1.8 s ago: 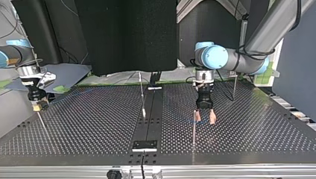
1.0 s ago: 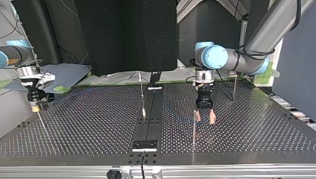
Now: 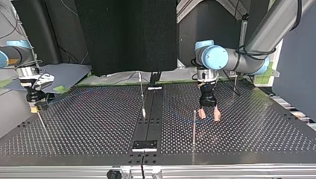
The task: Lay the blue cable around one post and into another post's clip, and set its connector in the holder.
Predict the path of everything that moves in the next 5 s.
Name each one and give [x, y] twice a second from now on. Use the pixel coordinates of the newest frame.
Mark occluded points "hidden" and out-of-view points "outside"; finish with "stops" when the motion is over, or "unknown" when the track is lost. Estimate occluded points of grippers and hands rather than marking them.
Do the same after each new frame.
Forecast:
robot's left gripper: [209, 113] [207, 115] [203, 112] [209, 108] [203, 105] [220, 101] [239, 99] [235, 94] [231, 91] [228, 96] [227, 97]

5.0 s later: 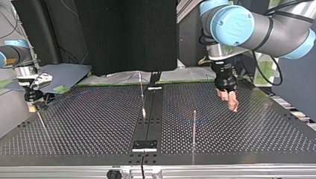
robot's left gripper: [227, 97] [226, 98] [220, 103] [219, 103] [215, 102] [216, 103] [216, 103] [214, 97] [195, 85] [185, 72] [180, 60]

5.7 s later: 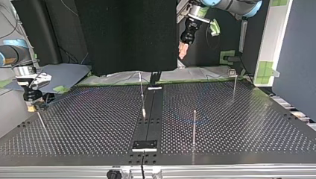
robot's left gripper: [183, 49] [184, 53] [189, 57] [194, 57] stops
robot's right gripper: [36, 106] [36, 106] [36, 106] [36, 106] [37, 106] [37, 106] [38, 105] [39, 106] [40, 106] [42, 105] [44, 105]

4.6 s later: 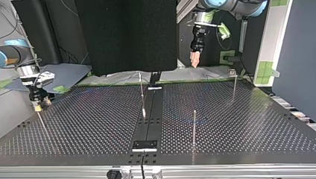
robot's right gripper: [42, 105] [44, 105] [46, 105] [49, 105] [52, 104] [55, 100] [61, 100] [64, 98] [65, 97] [73, 93] [94, 83]

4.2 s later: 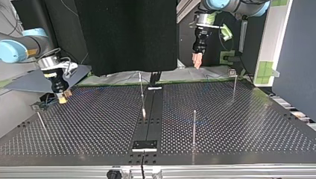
robot's right gripper: [65, 97] [82, 89] [99, 82] [117, 77] [129, 72] [144, 62] [155, 51] [152, 52] stops

